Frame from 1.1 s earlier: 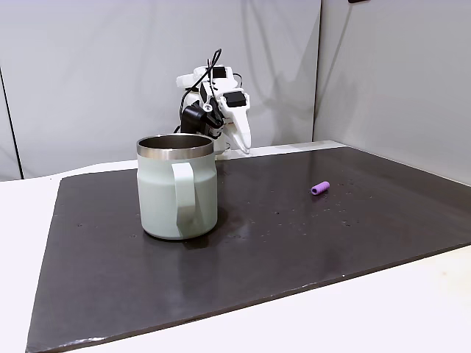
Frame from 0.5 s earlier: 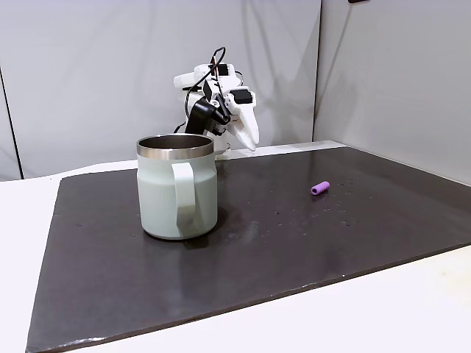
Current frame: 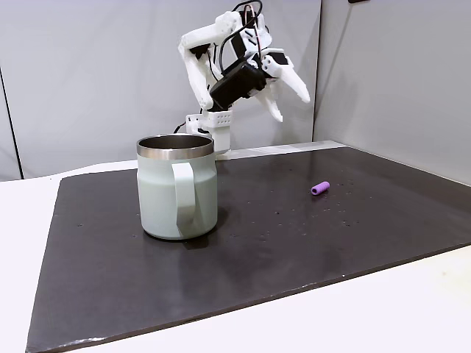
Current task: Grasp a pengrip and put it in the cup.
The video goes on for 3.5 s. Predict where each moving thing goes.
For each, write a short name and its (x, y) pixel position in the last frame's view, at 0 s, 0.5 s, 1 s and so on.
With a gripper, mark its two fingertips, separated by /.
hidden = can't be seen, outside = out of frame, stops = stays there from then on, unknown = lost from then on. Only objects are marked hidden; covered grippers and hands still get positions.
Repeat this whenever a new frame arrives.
purple pen grip: (320, 188) (320, 188) (320, 188) (316, 187) (309, 177) (292, 137) (231, 81) (179, 71)
white robot gripper: (308, 101)/(281, 121) (318, 136)/(291, 143) (329, 171)/(302, 165) (329, 190)/(308, 180) (318, 180)/(309, 173) (302, 140)/(294, 135) (241, 82)/(235, 81) (188, 71)/(188, 76)

